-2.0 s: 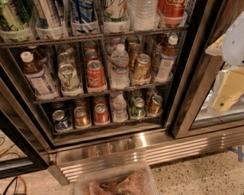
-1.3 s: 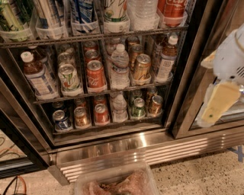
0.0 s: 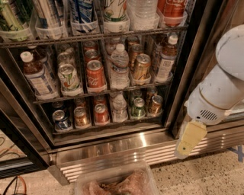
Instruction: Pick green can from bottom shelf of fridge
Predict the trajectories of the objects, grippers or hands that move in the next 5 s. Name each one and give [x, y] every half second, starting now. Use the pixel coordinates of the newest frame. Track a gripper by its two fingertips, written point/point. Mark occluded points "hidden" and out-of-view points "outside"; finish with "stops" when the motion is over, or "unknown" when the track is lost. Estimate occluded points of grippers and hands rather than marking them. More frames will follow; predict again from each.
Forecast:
robot gripper with yellow fingers: [179, 156]/[185, 104] [173, 161]/[180, 112] [155, 172]/[168, 128] [149, 176]/[164, 135] [148, 178]/[163, 139] [143, 177]/[161, 141] [136, 174]/[158, 146] [135, 165]/[158, 141] [135, 162]/[159, 139] [131, 159]/[156, 138] [133, 151]/[157, 135]

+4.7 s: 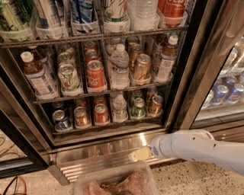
robot gripper with yellow fingers: [130, 157]/[155, 138] [134, 149]/[158, 133] [138, 140]/[162, 127] [131, 139]/[159, 125] [125, 136]/[157, 122] [127, 131]/[157, 119] [128, 129]/[155, 118] [128, 126]/[152, 117] [127, 123]/[150, 114] [128, 119]/[149, 111] [129, 113]/[148, 108]

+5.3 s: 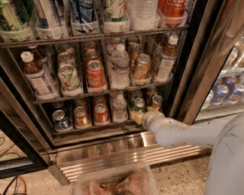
robot gripper with yellow fingers: [129, 113]/[148, 107] [127, 113]/[147, 106] [126, 111]/[147, 104] [126, 108]/[147, 102] [127, 106]/[147, 101] [128, 106]/[147, 101] stops

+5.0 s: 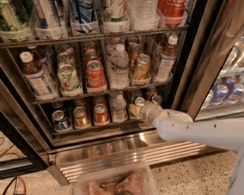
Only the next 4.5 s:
green soda can: [138, 107] [138, 107] [139, 104] [139, 104] [137, 110] [138, 120] [135, 127] [129, 129] [127, 138] [125, 144]
green soda can: [135, 99] [135, 99] [136, 101] [136, 104] [137, 107] stops
robot gripper with yellow fingers: [129, 106]/[147, 102] [129, 105]/[147, 101] [129, 102]/[147, 98] [129, 101]/[148, 97] [128, 106]/[146, 101] [129, 115]/[147, 110] [126, 122]/[143, 117] [120, 124]/[138, 119] [118, 132]/[136, 126] [117, 137]/[134, 131]

